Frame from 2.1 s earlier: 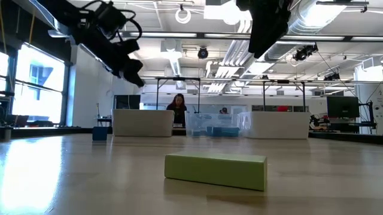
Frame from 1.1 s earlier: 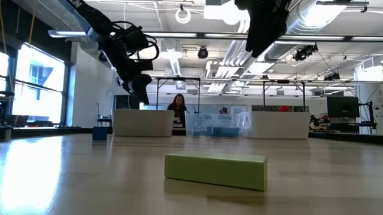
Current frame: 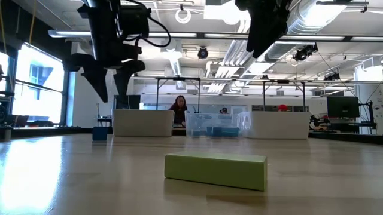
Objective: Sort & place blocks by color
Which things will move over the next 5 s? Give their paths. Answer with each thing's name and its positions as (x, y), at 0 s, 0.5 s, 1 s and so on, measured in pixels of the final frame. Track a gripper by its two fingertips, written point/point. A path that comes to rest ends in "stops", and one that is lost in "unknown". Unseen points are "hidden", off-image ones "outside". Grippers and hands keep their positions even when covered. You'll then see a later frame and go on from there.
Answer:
blue block: (100, 133) (100, 133) (100, 133) (100, 133) (100, 132) (135, 116) (186, 86) (198, 84) (202, 103) (203, 111) (206, 127)
robot's left gripper: (123, 100)/(108, 102) (118, 104)/(98, 107) (113, 120)/(93, 122) (109, 132)/(89, 133) (99, 135)/(91, 136) (141, 115)/(135, 117) (188, 84)/(187, 87) (198, 78)/(199, 80) (202, 97)/(204, 99) (201, 103)/(203, 104) (200, 102)/(203, 105)
robot's right gripper: (249, 52)/(254, 57) (248, 52)/(254, 57) (250, 49)/(255, 55) (250, 48)/(255, 54) (254, 46)/(258, 54) (254, 46)/(258, 54) (254, 46)/(258, 54) (254, 46)/(258, 54) (269, 50)/(271, 58) (320, 68)/(309, 74) outside/(362, 66)

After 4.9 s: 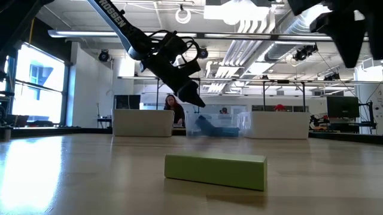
teal block: hidden hidden hidden hidden hidden hidden hidden (381, 119) (323, 95) (258, 68) (226, 56)
robot's left gripper: (200, 102)/(203, 105) (198, 99)/(202, 103) (198, 77)/(202, 80) (195, 63)/(197, 64) (196, 63)/(197, 64) (195, 63)/(197, 64) (195, 63)/(197, 64) (195, 65)/(195, 66) (195, 65)/(195, 66) (201, 60)/(200, 59) (209, 50)/(206, 49)
robot's right gripper: (377, 62)/(351, 68) outside outside outside outside outside outside outside (322, 103)/(318, 100) (260, 78)/(261, 77) (226, 66)/(228, 66)

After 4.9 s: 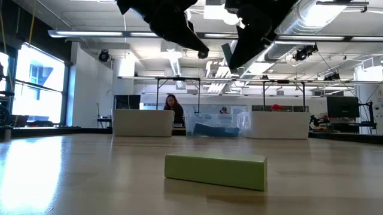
teal block: (229, 58) (216, 49) (210, 46) (197, 62) (172, 84) (156, 102) hidden hidden hidden hidden hidden
robot's left gripper: (208, 52)/(205, 51) (213, 43)/(211, 41) (215, 39)/(214, 38) (207, 52)/(206, 52) (177, 77)/(177, 79) (161, 95)/(162, 97) (154, 106)/(156, 108) (152, 98)/(154, 101) (156, 90)/(155, 90) (143, 90)/(141, 90) (140, 90)/(139, 90)
robot's right gripper: (231, 68)/(233, 68) (214, 57)/(216, 58) (208, 52)/(211, 52) (206, 50)/(211, 53) (205, 47)/(210, 53) (203, 46)/(207, 54) (198, 28)/(202, 40) outside/(191, 12) outside outside/(169, 18) (186, 50)/(187, 78)

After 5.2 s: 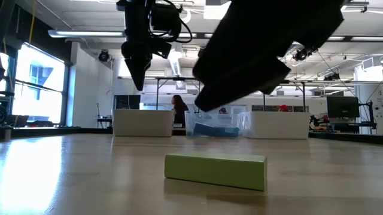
lime green block: (215, 171) (215, 171) (217, 172) (215, 168) (224, 151) (249, 121) (263, 67) (268, 66) (263, 82) hidden hidden
robot's left gripper: (140, 90)/(139, 90) (141, 90)/(140, 90) (141, 90)/(140, 90) (141, 90)/(140, 90) (142, 90)/(140, 90) (146, 86)/(143, 84) (150, 66)/(148, 61) (141, 53)/(139, 46) (125, 44)/(119, 33) (110, 44)/(103, 33) (107, 57)/(99, 48)
robot's right gripper: (198, 82)/(199, 104) (210, 116)/(214, 126) (217, 152)/(221, 157) (224, 186)/(229, 182) (234, 179)/(239, 174) (246, 118)/(251, 116) (261, 65)/(267, 64) (269, 68)/(274, 66) (259, 87)/(264, 87) (256, 114)/(262, 114) (254, 108)/(264, 107)

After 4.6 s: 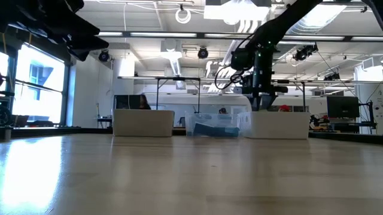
robot's left gripper: (109, 45)/(101, 35) (107, 58)/(100, 49) (107, 60)/(99, 52) (103, 43)/(94, 35) (102, 49)/(94, 43) (102, 50)/(93, 45) (100, 58)/(90, 54) stops
robot's right gripper: (256, 115)/(262, 115) (252, 101)/(262, 101) (246, 54)/(252, 57) (259, 37)/(263, 43) (278, 44)/(279, 54) (292, 42)/(286, 55) (300, 48)/(293, 59) stops

